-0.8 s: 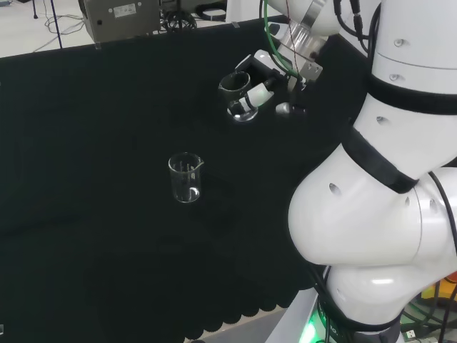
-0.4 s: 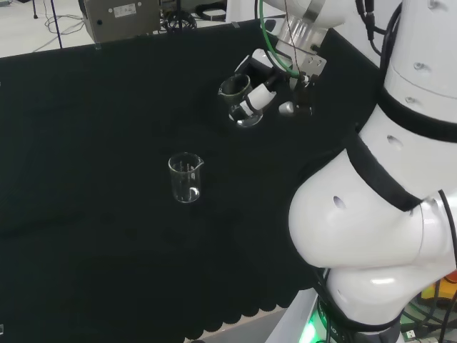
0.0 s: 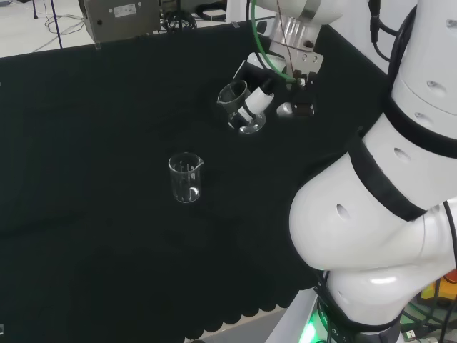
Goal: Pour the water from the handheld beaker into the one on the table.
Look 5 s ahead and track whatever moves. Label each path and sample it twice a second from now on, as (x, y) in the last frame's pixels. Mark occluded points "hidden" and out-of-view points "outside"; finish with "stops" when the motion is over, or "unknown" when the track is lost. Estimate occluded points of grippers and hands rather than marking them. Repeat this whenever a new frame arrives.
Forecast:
clear glass beaker: (242, 108) (227, 125) (223, 139) (220, 142) (216, 145) (211, 147) stops
robot's hand: (229, 113) (215, 132) (211, 148) (203, 151) (209, 155) (204, 159) stops

